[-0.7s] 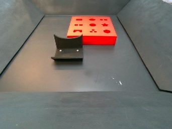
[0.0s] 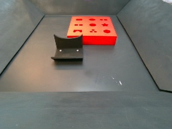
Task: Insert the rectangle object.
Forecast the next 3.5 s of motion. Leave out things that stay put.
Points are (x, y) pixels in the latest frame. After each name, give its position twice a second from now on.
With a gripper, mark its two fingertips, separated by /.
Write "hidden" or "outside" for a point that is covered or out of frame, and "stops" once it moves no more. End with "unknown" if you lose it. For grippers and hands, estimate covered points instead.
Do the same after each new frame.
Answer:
purple rectangular peg: hidden hidden (80, 3) (79, 5) (79, 8) (80, 11) (81, 15) (81, 18)
robot gripper: outside outside outside outside outside (76, 7)/(84, 7) (77, 12)/(84, 12) (77, 15)/(84, 15)

